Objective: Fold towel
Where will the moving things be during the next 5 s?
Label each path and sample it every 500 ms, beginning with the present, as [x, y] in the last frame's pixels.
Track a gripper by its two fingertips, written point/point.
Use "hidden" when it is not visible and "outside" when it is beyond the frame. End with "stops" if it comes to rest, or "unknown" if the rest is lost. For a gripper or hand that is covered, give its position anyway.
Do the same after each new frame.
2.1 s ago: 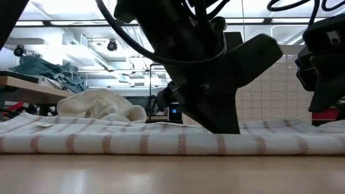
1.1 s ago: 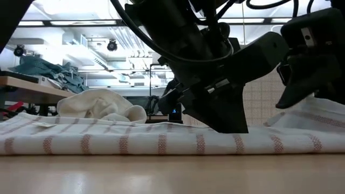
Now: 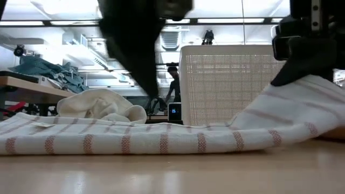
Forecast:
white towel with red stripes: [175, 128] [161, 122] [160, 119] [163, 114] [161, 110] [160, 110] [172, 108] [178, 108] [178, 110] [174, 110] [166, 115]
robot's left gripper: [143, 100]/[145, 100] [98, 112]/[98, 113] [91, 145]/[92, 149] [154, 136]/[159, 137] [126, 83]/[126, 83] [80, 118]/[80, 118] [98, 150]/[98, 150] [160, 124]/[160, 124] [128, 86]/[128, 86] [94, 25]/[94, 25] [81, 40]/[81, 40]
robot's right gripper: [267, 86]/[267, 86] [242, 59]/[242, 59] [237, 51]/[237, 51] [224, 20]/[224, 20] [220, 12]/[220, 12] [218, 11]/[218, 12] outside [201, 7]/[201, 7] [177, 14]/[177, 14] [152, 18]/[152, 18] [145, 38]/[145, 38]

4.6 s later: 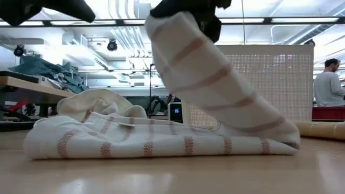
white towel with red stripes: [172, 110] [164, 116] [149, 119] [140, 122] [137, 128] [137, 130] [137, 133] [133, 132] [132, 134] stops
robot's left gripper: [95, 21]/[95, 21] [65, 66]/[65, 66] [51, 137]/[51, 137] [64, 117]/[64, 117] [69, 110]/[69, 110] [41, 56]/[41, 56] outside [58, 11]/[58, 11] [55, 38]/[55, 38] [63, 41]/[63, 41] [68, 40]/[68, 40]
robot's right gripper: [151, 25]/[151, 25] [142, 40]/[142, 40] [117, 47]/[117, 47] [103, 69]/[103, 69] [97, 62]/[107, 74] [117, 60]/[129, 75] [128, 115]/[136, 119] [120, 96]/[125, 102] [223, 107]/[208, 107] [201, 93]/[192, 96] [203, 113]/[196, 116]

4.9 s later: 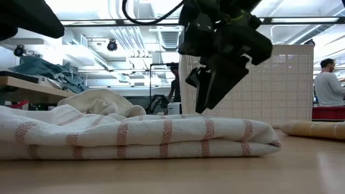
white towel with red stripes: [132, 135] [132, 136] [133, 136] [143, 125] [144, 129] [147, 130] [151, 130] [157, 130] [168, 130] stops
robot's left gripper: [66, 42]/[66, 42] [70, 41]/[70, 41] [75, 43]/[75, 43] [74, 46]/[74, 46] [74, 48]/[74, 48] [92, 84]/[93, 84] [102, 103]/[112, 100] [90, 127]/[101, 124] [115, 118]/[115, 118] [103, 125]/[107, 124] [74, 129]/[80, 126]
robot's right gripper: [205, 110]/[196, 113] [200, 120]/[194, 121] [196, 121]/[196, 121] [199, 80]/[199, 80] [197, 108]/[197, 108] [212, 109]/[211, 108] [226, 106]/[223, 106] [226, 105]/[222, 105] [239, 117]/[235, 116] [248, 128]/[243, 126] [252, 128]/[246, 127]

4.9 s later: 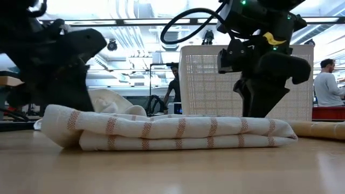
white towel with red stripes: [165, 130] [166, 130] [167, 130] [165, 130] [163, 131] [162, 131] [162, 131] [162, 131] [173, 134] [181, 136] [181, 136]
robot's left gripper: [86, 123]/[91, 121] [83, 129]/[88, 127] [99, 124]/[104, 121] [72, 125]/[77, 122] [95, 130]/[99, 128] [78, 119]/[82, 116] [53, 105]/[57, 97] [34, 134]/[40, 126] [68, 142]/[75, 138] [52, 127]/[59, 118] [81, 110]/[89, 97]
robot's right gripper: [251, 128]/[245, 127] [248, 127]/[244, 126] [242, 124]/[239, 124] [257, 130]/[254, 129] [259, 122]/[255, 123] [261, 112]/[258, 113] [248, 103]/[246, 102] [226, 110]/[225, 109] [254, 124]/[252, 124] [249, 105]/[248, 106] [229, 97]/[224, 105]

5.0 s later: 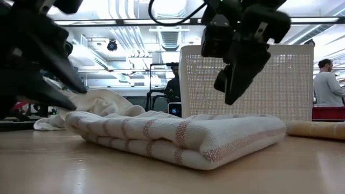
white towel with red stripes: [181, 136] [181, 136] [185, 136] [190, 134] [191, 133] [186, 136] [182, 137] [181, 136] [183, 131] [187, 124] [191, 117]
robot's left gripper: [81, 110]/[89, 97] [92, 127]/[115, 98] [111, 141]/[135, 116] [139, 128]/[149, 115] [156, 106]/[156, 105] [106, 148]/[106, 148] [98, 147]/[98, 147] [105, 143]/[105, 143] [112, 138]/[112, 138] [117, 122]/[117, 122] [126, 86]/[126, 86]
robot's right gripper: [229, 97]/[224, 105] [230, 94]/[220, 107] [230, 96]/[219, 107] [224, 116]/[216, 123] [218, 106]/[210, 120] [221, 108]/[213, 120] [208, 102]/[203, 117] [204, 104]/[201, 127] [188, 118]/[188, 137] [189, 106]/[189, 107] [201, 85]/[201, 86]

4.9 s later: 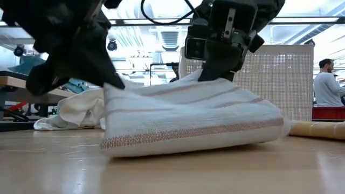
white towel with red stripes: [190, 117] [203, 117] [240, 125] [250, 129] [252, 128] [242, 128] [202, 128] [162, 128] [147, 128] stops
folded yellow towel: [321, 130] [321, 130] [325, 130] [329, 130] [330, 130] [330, 131] [327, 131] [324, 131] stops
robot's left gripper: [123, 90]/[123, 90] [133, 92]/[133, 92] [128, 100]/[134, 94] [134, 102]/[144, 93] [149, 87]/[154, 81] [154, 79]/[159, 72] [159, 159]/[167, 155] [112, 93]/[111, 94] [139, 82]/[139, 82] [147, 120]/[147, 120] [150, 131]/[150, 131]
robot's right gripper: [200, 85]/[200, 86] [213, 95]/[213, 96] [242, 115]/[241, 116] [257, 108]/[252, 108] [286, 125]/[280, 125] [274, 79]/[269, 86] [270, 92]/[269, 93] [237, 102]/[237, 102] [228, 115]/[226, 113] [218, 117]/[202, 107] [192, 110]/[183, 97]

